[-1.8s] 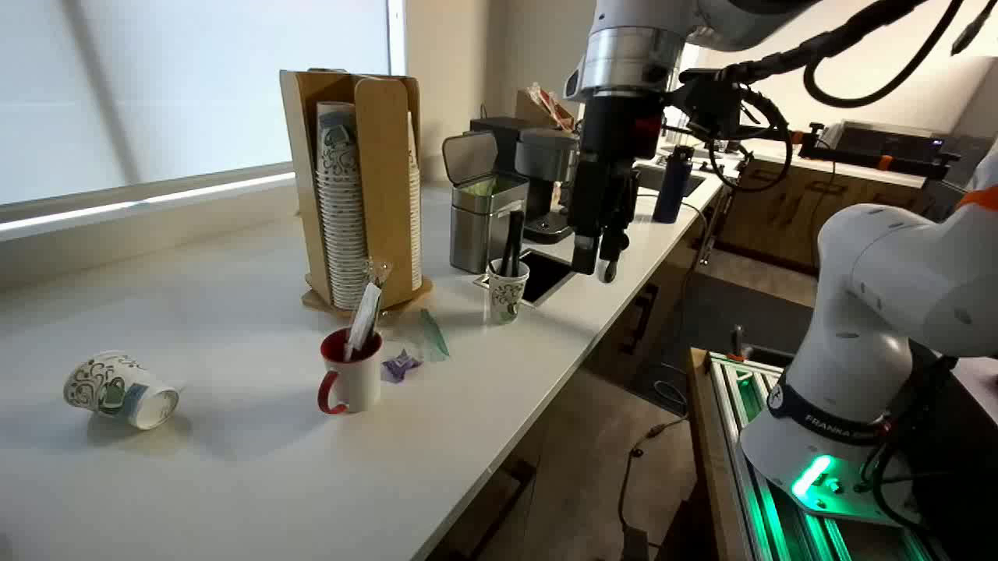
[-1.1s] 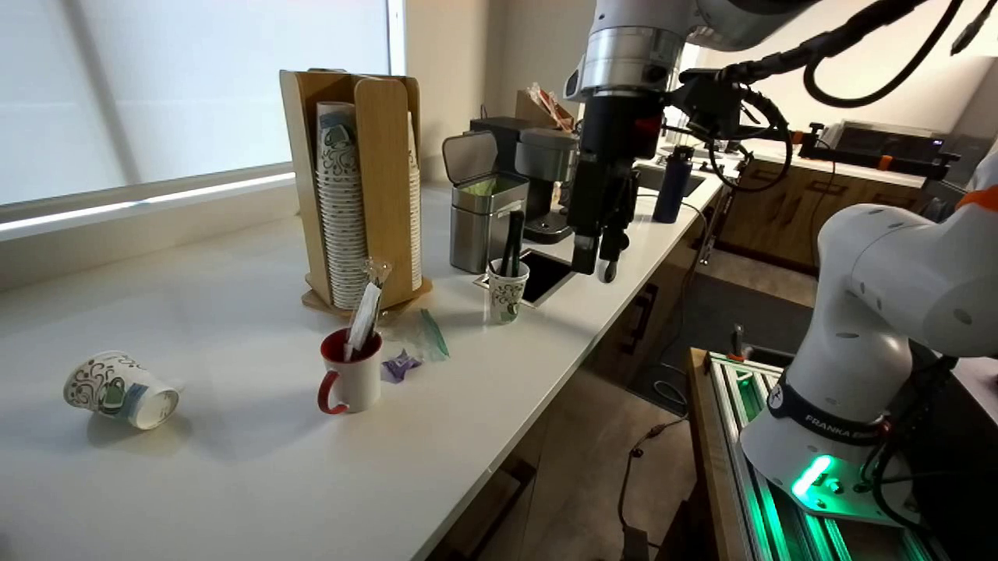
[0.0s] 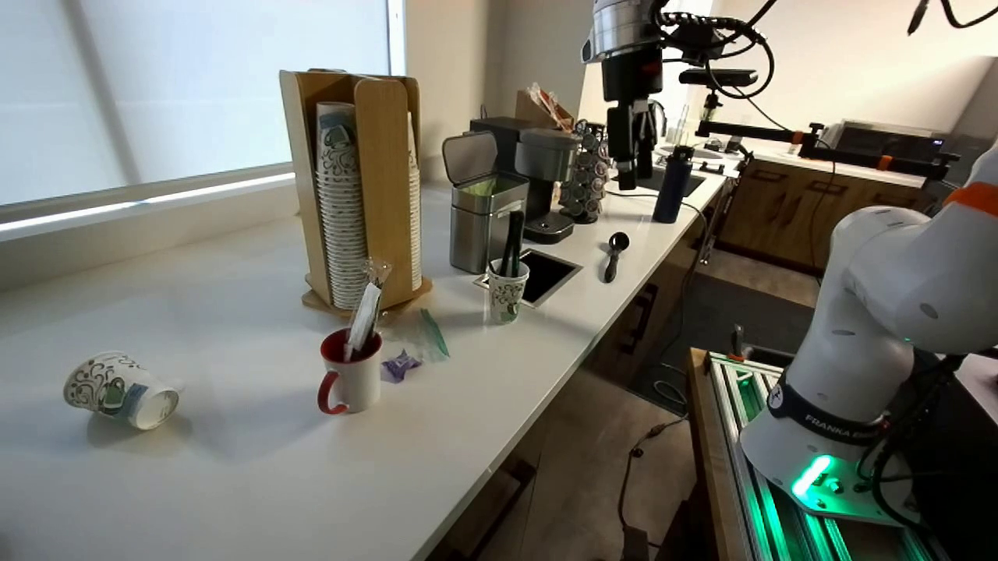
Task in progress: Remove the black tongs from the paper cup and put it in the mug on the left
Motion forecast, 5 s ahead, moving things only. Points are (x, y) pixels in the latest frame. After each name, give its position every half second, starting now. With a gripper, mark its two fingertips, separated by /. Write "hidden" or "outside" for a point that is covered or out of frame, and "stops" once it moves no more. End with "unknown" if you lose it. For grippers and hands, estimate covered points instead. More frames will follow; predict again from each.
gripper: (644, 178)/(629, 190) (655, 146)/(655, 160) (640, 134)/(646, 145) (617, 129)/(621, 145) (563, 132)/(578, 145) (555, 134)/(571, 146) (525, 144)/(543, 158) (501, 190)/(522, 201) (499, 198)/(519, 209) (497, 208)/(519, 220) (501, 224)/(521, 237)

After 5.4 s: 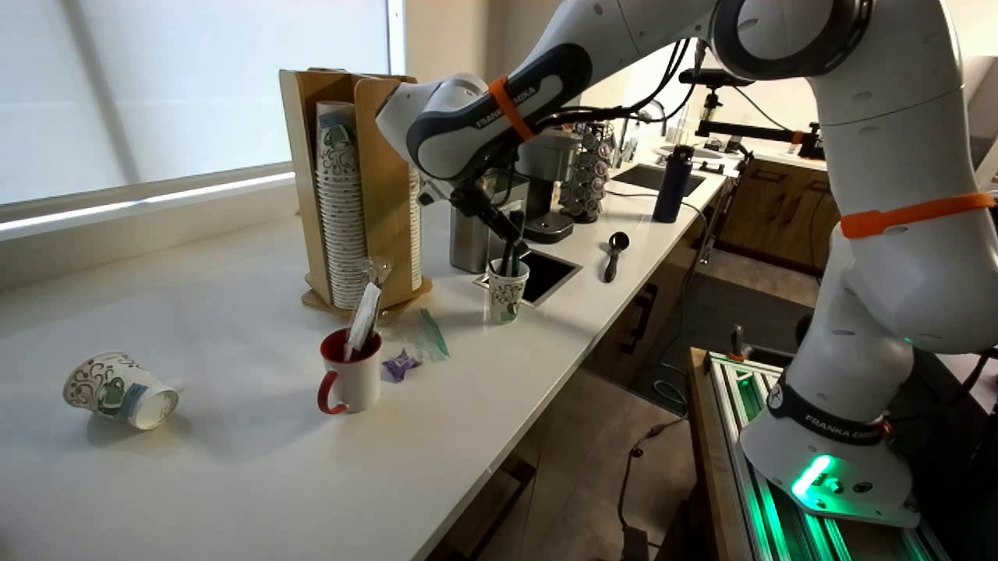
black tongs: (510, 262) (510, 262) (510, 262) (510, 262) (511, 262) (512, 262) (515, 257) (521, 240) (527, 223) (519, 203) (489, 201)
gripper: (506, 235)/(524, 249) (516, 236)/(530, 251) (514, 232)/(528, 249) (505, 235)/(519, 253) (508, 243)/(520, 259) (519, 252)/(524, 259) (520, 252)/(524, 258) (526, 236)/(530, 242) (535, 212)/(539, 219) (529, 192)/(533, 199) (494, 186)/(502, 193)

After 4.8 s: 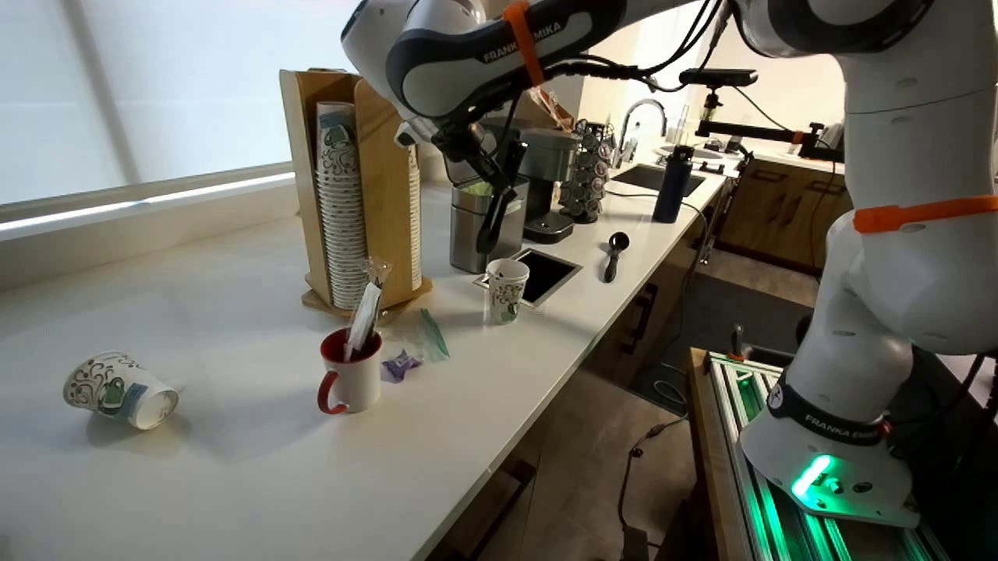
black tongs: (501, 198) (473, 205) (463, 209) (453, 212) (436, 220) (418, 228) (396, 237) (348, 250) (331, 268) (324, 282) (352, 286)
gripper: (507, 189)/(513, 196) (472, 189)/(483, 195) (458, 187)/(472, 191) (450, 194)/(464, 198) (416, 214)/(433, 218) (402, 210)/(419, 213) (388, 219)/(406, 222) (340, 226)/(360, 229) (298, 245)/(320, 247) (310, 260)/(331, 261) (339, 259)/(359, 258)

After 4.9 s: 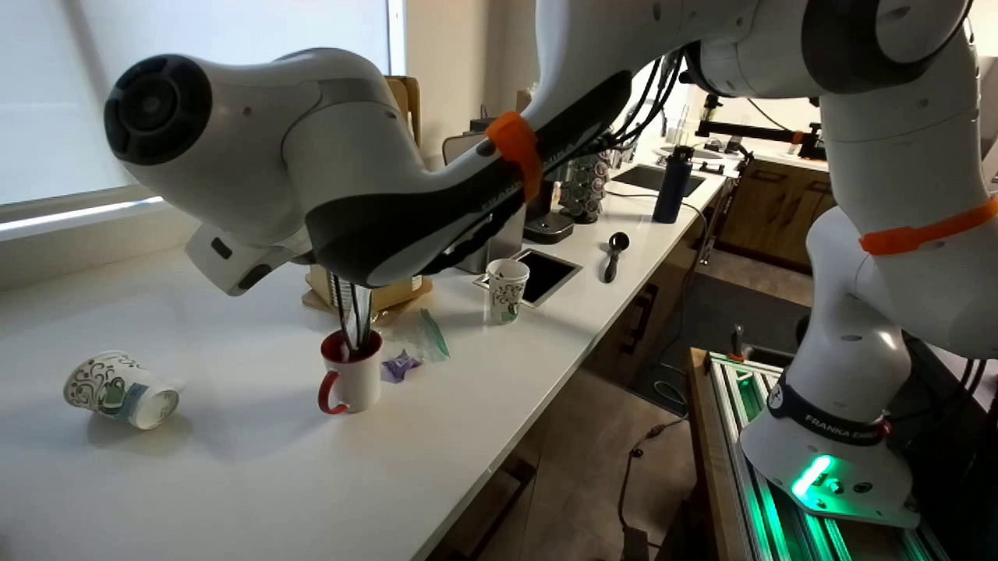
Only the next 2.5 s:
black tongs: (349, 280) (360, 303) (362, 329) (365, 331) stops
gripper: (332, 259)/(353, 259) (347, 264)/(367, 263) (347, 286)/(366, 284) (346, 299)/(365, 294) (338, 301)/(375, 290) (311, 271)/(370, 260)

